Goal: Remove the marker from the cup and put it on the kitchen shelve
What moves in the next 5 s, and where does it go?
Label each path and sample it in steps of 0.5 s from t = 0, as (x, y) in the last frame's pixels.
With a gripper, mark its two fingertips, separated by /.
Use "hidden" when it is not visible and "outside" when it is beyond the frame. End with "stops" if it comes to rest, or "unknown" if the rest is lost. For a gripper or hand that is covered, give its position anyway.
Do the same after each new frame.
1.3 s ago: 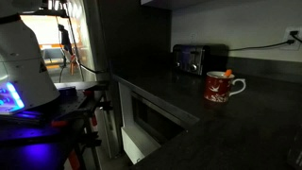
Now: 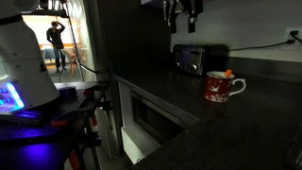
orange marker: (222, 83) (222, 83) (222, 83) (222, 83) (222, 83) (222, 82) (222, 82) (222, 82) (217, 59) (190, 62) (171, 74)
gripper: (192, 33)/(175, 34) (212, 54)/(193, 52) (213, 56)/(194, 52) (216, 65)/(198, 61) (219, 73)/(209, 71) (225, 76)/(216, 74) (229, 82)/(220, 80) (230, 81)/(225, 80) (226, 55)/(222, 55) (197, 56)/(193, 56) (174, 76)/(170, 75)

